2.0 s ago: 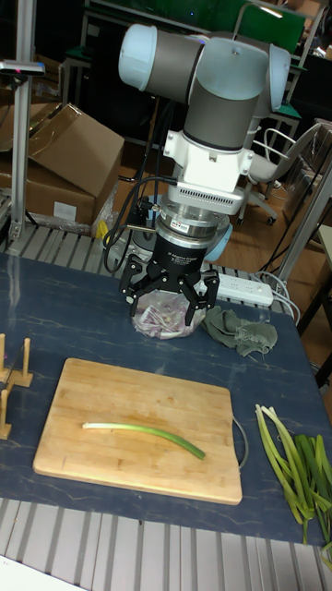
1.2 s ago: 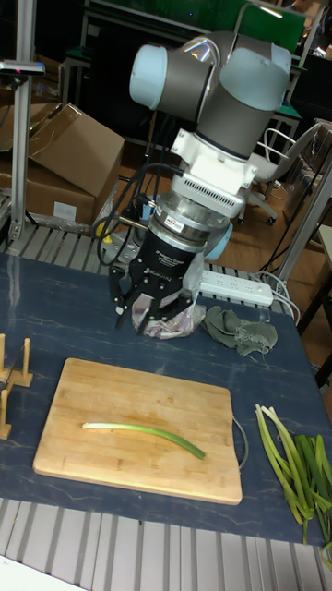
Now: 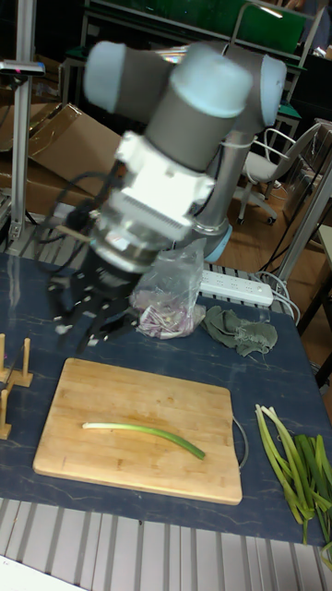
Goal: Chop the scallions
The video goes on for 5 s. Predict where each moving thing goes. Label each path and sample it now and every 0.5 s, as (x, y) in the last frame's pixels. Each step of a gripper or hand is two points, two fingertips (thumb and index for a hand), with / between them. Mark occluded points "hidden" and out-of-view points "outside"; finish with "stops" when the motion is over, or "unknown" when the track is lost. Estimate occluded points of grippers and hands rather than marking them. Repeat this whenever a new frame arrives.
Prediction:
steel kitchen knife: (6, 387) (6, 387) (6, 387) (6, 387) (6, 387) (6, 387) (6, 387) (6, 387) (6, 387) (5, 387) (2, 381)
black two-finger gripper: (59, 349)/(80, 354) (21, 366)/(45, 375) (5, 374)/(26, 382) (0, 377)/(19, 385) (1, 380)/(21, 386) (2, 385)/(21, 391) (0, 383)/(13, 389) (0, 386)/(13, 392) (0, 391)/(11, 396) (0, 396)/(8, 399) (0, 388)/(2, 390)

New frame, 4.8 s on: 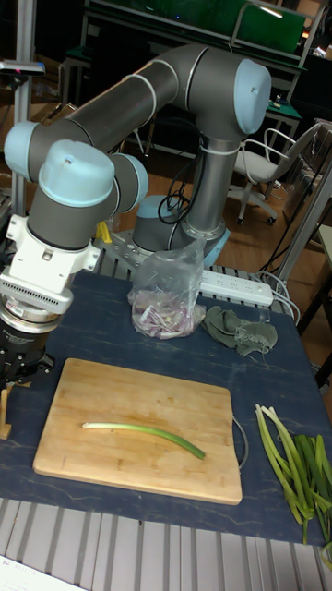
steel kitchen knife: (2, 387) (1, 372) (28, 382) (57, 406) (75, 427) (86, 442) (88, 447) (91, 453) (95, 459) (107, 455) (127, 447)
black two-finger gripper: (0, 397)/(3, 398) (0, 375)/(1, 377) (26, 361)/(30, 363) (55, 369)/(61, 371) (74, 389)/(80, 390) (86, 404)/(93, 405) (89, 411)/(95, 412) (91, 418)/(97, 419) (93, 426)/(99, 427) (106, 422)/(112, 423) (128, 413)/(134, 414)

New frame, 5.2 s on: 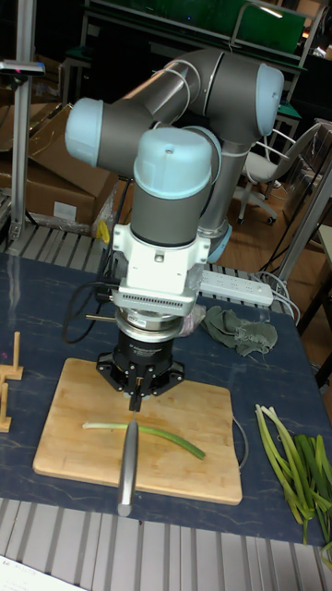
steel kitchen knife: (131, 446) (120, 445) (109, 444) (103, 446) (102, 448) (103, 450) (102, 451) (102, 451) (102, 450) (101, 446) (101, 441)
black two-finger gripper: (132, 411)/(138, 412) (119, 411)/(125, 412) (106, 412)/(112, 413) (99, 414)/(104, 415) (97, 417)/(103, 418) (98, 420)/(104, 421) (98, 421)/(103, 422) (97, 421)/(103, 422) (97, 419)/(102, 420) (97, 415)/(102, 416) (97, 410)/(103, 411)

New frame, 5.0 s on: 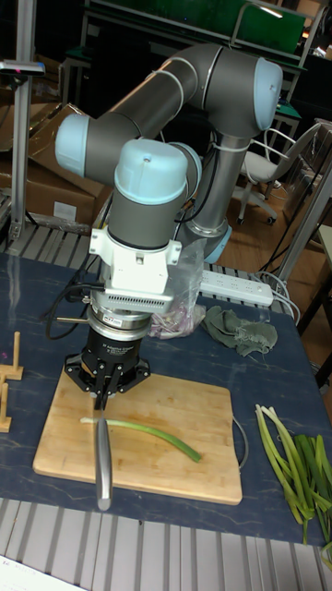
steel kitchen knife: (101, 441) (99, 439) (96, 437) (96, 440) (96, 445) (99, 455) (101, 458) (105, 440) (106, 440) stops
single scallion stalk: (144, 431) (144, 431) (144, 431) (145, 427) (147, 424) (151, 425) (154, 426) stops
black two-finger gripper: (97, 410)/(103, 411) (95, 407)/(101, 408) (92, 405)/(99, 406) (91, 409)/(98, 410) (91, 415)/(98, 416) (94, 423)/(100, 424) (96, 425)/(102, 426) (100, 407)/(106, 408) (101, 408)/(107, 409) (102, 409)/(108, 410) (103, 410)/(109, 411)

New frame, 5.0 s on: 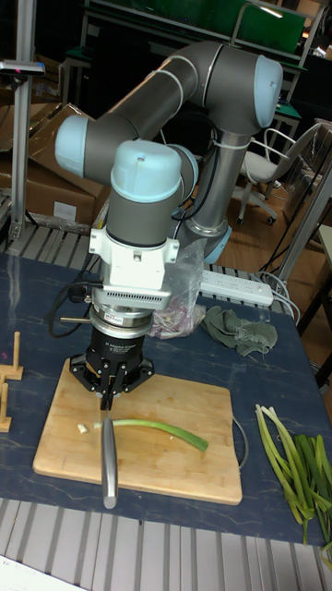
steel kitchen knife: (108, 441) (110, 454) (112, 457) (114, 452) (117, 447) (118, 445) (118, 447) (117, 451) (117, 454) (120, 452) (123, 449)
single scallion stalk: (154, 427) (159, 427) (161, 427) (162, 427) (163, 427) (163, 427) (163, 427) (163, 427) (163, 427) (166, 428) (169, 428)
black two-finger gripper: (103, 410)/(109, 411) (105, 420)/(111, 421) (107, 423)/(113, 424) (110, 418)/(117, 419) (114, 414)/(120, 415) (115, 413)/(121, 414) (115, 415)/(121, 416) (115, 418)/(121, 419) (114, 421)/(120, 422) (116, 418)/(123, 419) (119, 415)/(125, 416)

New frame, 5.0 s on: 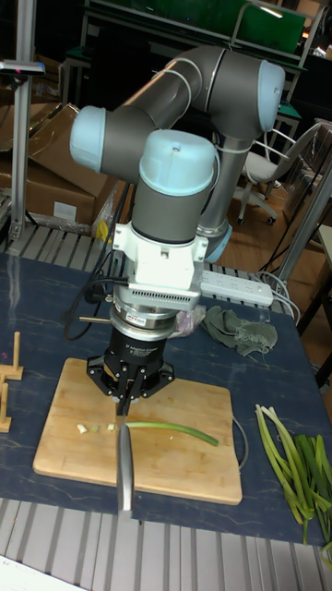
steel kitchen knife: (123, 449) (127, 444) (130, 440) (131, 445) (133, 450) (136, 455) (139, 460) (143, 451) (146, 447) (147, 449) (149, 452)
single scallion stalk: (169, 428) (169, 428) (169, 428) (170, 429) (172, 429) (175, 430) (178, 431) stops
empty clear plastic bag: hidden hidden hidden hidden hidden hidden (280, 372) (283, 376) (285, 378) stops
black two-finger gripper: (119, 415)/(125, 416) (123, 410)/(129, 411) (126, 409)/(132, 410) (127, 413)/(133, 414) (129, 417)/(135, 418) (132, 421)/(138, 422) (135, 424)/(141, 425) (138, 417)/(145, 418) (141, 414)/(147, 415) (142, 417)/(148, 418) (142, 420)/(148, 421)
human hand on the left: outside outside outside outside outside outside (278, 368)/(265, 363) (219, 312)/(208, 305) (184, 278)/(174, 270) outside outside

